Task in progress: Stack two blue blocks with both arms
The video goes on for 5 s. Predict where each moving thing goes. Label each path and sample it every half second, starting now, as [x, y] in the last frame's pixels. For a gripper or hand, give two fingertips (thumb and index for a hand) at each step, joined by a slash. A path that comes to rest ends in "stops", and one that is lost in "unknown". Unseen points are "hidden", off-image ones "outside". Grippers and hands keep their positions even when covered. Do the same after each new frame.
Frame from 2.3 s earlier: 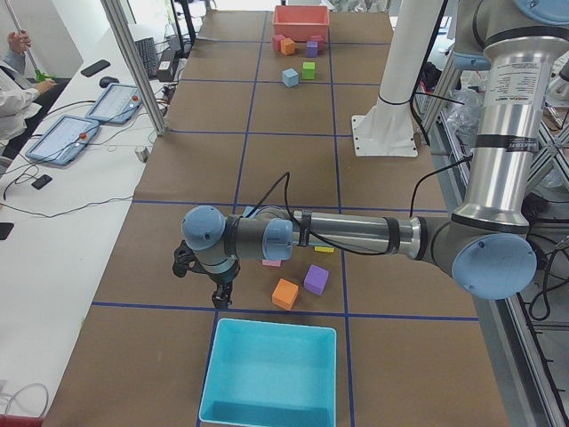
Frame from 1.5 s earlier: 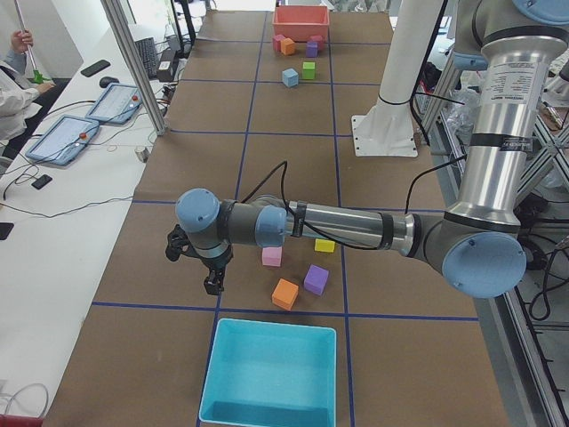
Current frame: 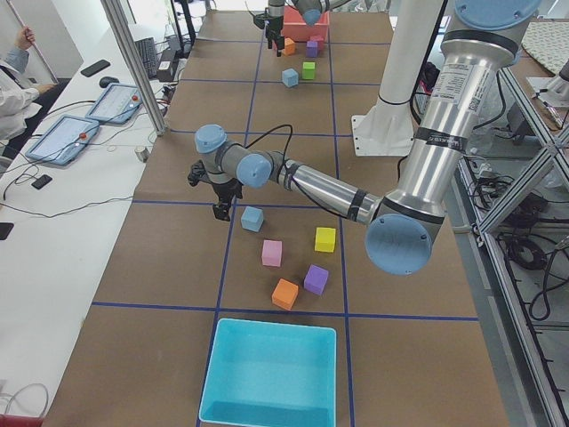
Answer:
light blue block: [252, 219] [252, 219] [252, 219] [252, 219] [252, 219] [252, 219] [252, 219] [252, 219] [252, 218] [252, 217] [249, 208]
left gripper: [220, 219]/[228, 215] [229, 216]/[236, 211] [232, 219]/[241, 212] [235, 222]/[247, 213] [238, 225]/[252, 214] [239, 226]/[254, 215] [241, 228]/[255, 215] [242, 228]/[257, 215] [243, 225]/[257, 214] [244, 222]/[257, 213] [242, 213]/[253, 203]
right gripper: [279, 56]/[270, 49] [287, 67]/[278, 60] [291, 70]/[281, 63] [294, 72]/[284, 65] [297, 74]/[286, 67] [297, 76]/[286, 69] [297, 78]/[286, 71] [297, 80]/[286, 73] [296, 81]/[286, 74] [294, 81]/[286, 76] [285, 77]/[279, 72]

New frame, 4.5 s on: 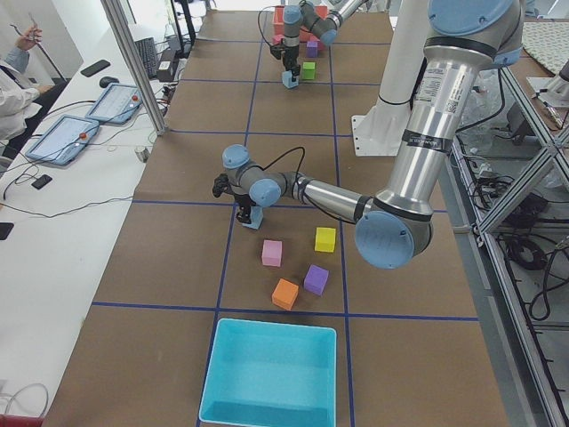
light blue block: [252, 217] [249, 207] [245, 196] [240, 180] [237, 169] [237, 162] [237, 156] [240, 145] [248, 129] [257, 120] [265, 117]
light blue block: [290, 79] [281, 75] [275, 79] [274, 96] [272, 109] [271, 117] [270, 124] stops
left gripper: [244, 222]/[257, 213] [242, 213]/[253, 203] [240, 202]/[248, 191] [237, 186]/[242, 174] [235, 174]/[239, 163] [235, 168]/[238, 156] [235, 163]/[238, 150] [239, 152]/[241, 139] [248, 135]/[249, 123] [256, 125]/[257, 114] [264, 122]/[265, 111]
right gripper: [294, 81]/[286, 76] [285, 77]/[279, 72] [277, 81]/[274, 75] [274, 99]/[273, 92] [272, 113]/[272, 104] [271, 120]/[271, 111] [270, 127]/[270, 118] [266, 118]/[266, 110] [257, 89]/[257, 81] [253, 74]/[253, 67] [251, 72]/[251, 65]

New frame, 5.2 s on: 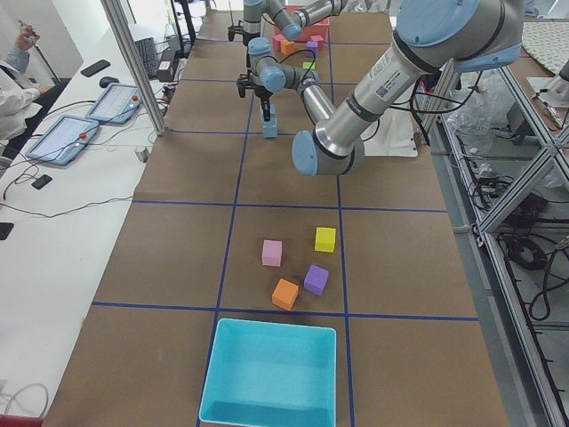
left gripper: [267, 121]/[269, 110] [267, 122]/[269, 111] [268, 123]/[269, 112] [268, 123]/[269, 112] [257, 132]/[257, 121] [242, 143]/[241, 134] [227, 154]/[224, 147] [231, 204]/[230, 196] [242, 269]/[246, 261] [255, 292]/[259, 284] [262, 299]/[266, 291]
right gripper: [251, 71]/[251, 64] [251, 71]/[251, 64] [251, 71]/[251, 64] [251, 71]/[251, 64] [252, 61]/[253, 54] [255, 47]/[256, 41] [257, 33]/[259, 28] [268, 22]/[269, 17] [282, 12]/[283, 7] [288, 10]/[288, 5] [290, 10]/[290, 5]
human hand on the left: [27, 28]/[35, 32] [27, 30]/[35, 33] [28, 33]/[36, 35] [28, 39]/[36, 41] [29, 42]/[36, 43] [30, 43]/[38, 44] [31, 45]/[39, 44] [31, 44]/[39, 44] [30, 42]/[38, 43] stops

